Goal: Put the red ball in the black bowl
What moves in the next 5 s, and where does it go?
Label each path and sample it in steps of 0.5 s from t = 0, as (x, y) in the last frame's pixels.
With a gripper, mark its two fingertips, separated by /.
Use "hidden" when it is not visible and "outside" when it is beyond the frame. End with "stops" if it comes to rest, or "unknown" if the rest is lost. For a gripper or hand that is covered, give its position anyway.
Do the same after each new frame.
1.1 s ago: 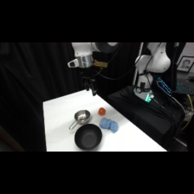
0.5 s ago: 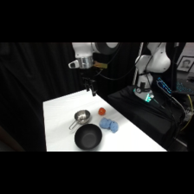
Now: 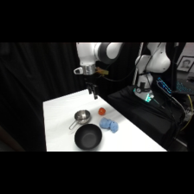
red ball: (102, 112) (102, 112) (102, 112) (102, 112) (102, 112) (102, 112) (102, 111) (102, 110) (102, 105) (98, 101) (95, 101)
gripper: (91, 93)/(96, 98) (93, 97)/(97, 102) (94, 101)/(98, 107) (97, 104)/(100, 109) (99, 106)/(103, 112) (101, 109)/(104, 114) (101, 111)/(102, 113) (102, 110)/(102, 111) (102, 106)/(102, 107) (98, 101)/(98, 102) (95, 101)/(95, 102)

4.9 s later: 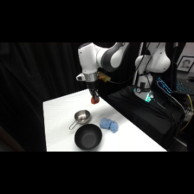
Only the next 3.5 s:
red ball: (95, 100) (92, 103) (89, 111) (85, 121) (86, 130) (86, 139) (87, 140) (88, 139)
gripper: (95, 101)/(96, 102) (92, 104)/(93, 105) (89, 112)/(90, 112) (85, 121)/(86, 122) (87, 130)/(87, 131) (86, 132)/(89, 137) (85, 126)/(91, 137) (85, 119)/(92, 129)

